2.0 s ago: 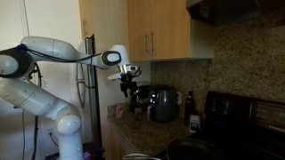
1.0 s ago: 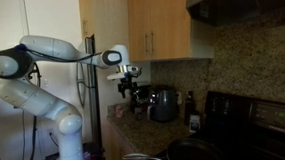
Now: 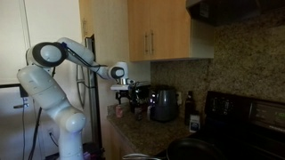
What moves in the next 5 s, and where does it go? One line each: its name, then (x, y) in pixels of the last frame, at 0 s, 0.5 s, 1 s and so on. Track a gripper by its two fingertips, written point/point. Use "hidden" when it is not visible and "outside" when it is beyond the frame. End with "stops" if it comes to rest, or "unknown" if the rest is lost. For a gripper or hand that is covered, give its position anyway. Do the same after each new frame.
dark patterned can: (138, 114) (138, 114) (138, 114) (138, 114) (138, 114) (139, 114) (139, 114) (138, 111) (141, 111) (149, 114) (159, 119)
gripper: (130, 104)/(121, 104) (132, 105)/(123, 105) (135, 106)/(127, 105) (139, 105)/(132, 104) (140, 106)/(133, 104) (140, 107)/(136, 106) (143, 108)/(139, 107) (139, 105)/(135, 104) (144, 100)/(141, 99) (147, 101)/(144, 99) (164, 114)/(163, 111)

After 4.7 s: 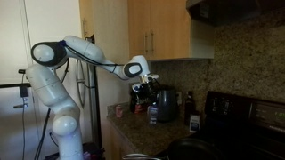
dark patterned can: (153, 116) (164, 121) (174, 125) (181, 126) (187, 129) (190, 129) stops
gripper: (155, 107)/(153, 105) (165, 115)/(164, 112) (177, 117)/(177, 114) (180, 120)/(180, 117) (188, 122)/(188, 119) (192, 122)/(193, 118) (187, 118)/(189, 113) (177, 109)/(177, 106) (163, 103)/(161, 100) (153, 103)/(149, 99) (137, 96)/(132, 92)

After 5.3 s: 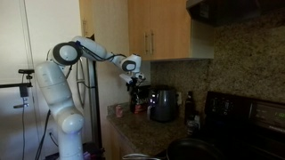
gripper: (134, 96)/(128, 91) (124, 95)/(118, 90) (120, 100)/(113, 97) (117, 103)/(110, 100) (120, 105)/(112, 102) (122, 106)/(115, 104) (122, 106)/(115, 104) (121, 106)/(114, 104) (121, 107)/(114, 105) (121, 107)/(114, 105) (124, 92)/(117, 91)

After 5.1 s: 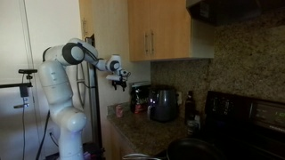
gripper: (124, 91)/(116, 90) (121, 95)/(114, 93) (121, 89)/(114, 88) (122, 97)/(115, 95) (121, 104)/(114, 102) (120, 107)/(113, 105) (120, 108)/(113, 106) (121, 111)/(114, 109) (120, 111)/(117, 110) (121, 111)/(118, 111) (122, 106)/(116, 105)

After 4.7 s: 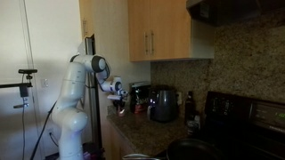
gripper: (121, 110)/(117, 110) (122, 104)/(115, 103) (123, 104)/(116, 103) (124, 106)/(118, 104) (125, 107)/(118, 106) (123, 107)/(120, 106) (124, 107)/(120, 106) (125, 102)/(118, 101) (122, 104)/(114, 103) (122, 106)/(114, 104) (121, 109)/(114, 107)

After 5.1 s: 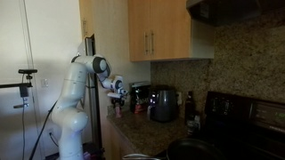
pink can: (118, 112) (122, 111) (127, 111) (127, 111) (128, 112) (128, 112) (128, 112) (128, 112) (128, 112) (132, 113) (136, 113)
gripper: (121, 109)/(115, 108) (119, 109)/(117, 109) (120, 108)/(115, 108) (122, 105)/(116, 104) (123, 107)/(118, 105) (130, 110)/(127, 107) (129, 111)/(127, 108) (128, 112)/(128, 108) (128, 114)/(128, 111) (131, 113)/(131, 112) (138, 114)/(138, 113)

